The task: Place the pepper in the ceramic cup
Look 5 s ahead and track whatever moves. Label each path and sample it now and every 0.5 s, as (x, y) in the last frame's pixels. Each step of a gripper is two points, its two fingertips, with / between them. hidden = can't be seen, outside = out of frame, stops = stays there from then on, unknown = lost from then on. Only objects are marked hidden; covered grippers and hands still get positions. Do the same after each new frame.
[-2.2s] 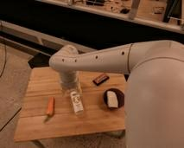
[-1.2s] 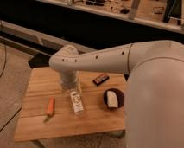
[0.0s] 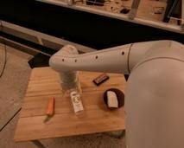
robot's right gripper: (64, 97)/(82, 95) (64, 97)/(82, 95) (64, 97)/(82, 95) (64, 97)/(82, 95) (64, 96)/(82, 94) (58, 96)/(76, 91) (54, 103)/(70, 98) (50, 107)/(66, 102) (46, 111)/(62, 103) (42, 116)/(58, 108) (40, 115)/(56, 108)

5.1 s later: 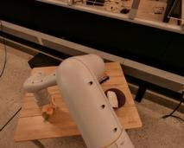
orange pepper with green stem: (50, 108) (51, 108) (51, 105) (51, 97) (53, 85) (56, 76) (60, 68) (64, 61) hidden (72, 68) (72, 73)
robot's right gripper: (41, 115)/(56, 108) (48, 110)/(52, 108) (52, 107)/(53, 107) (51, 97)/(52, 96) (53, 84)/(54, 83) (57, 75)/(58, 75) (61, 70)/(63, 69) (65, 63)/(66, 63) (71, 64)/(72, 64) (73, 68)/(74, 68) (69, 73)/(75, 71)

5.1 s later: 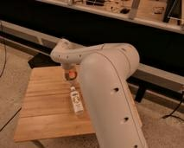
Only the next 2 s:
robot's right gripper: (68, 74)/(77, 71) (65, 74)/(82, 69) (64, 72)/(81, 66) (63, 71)/(80, 66) (62, 70)/(79, 65)

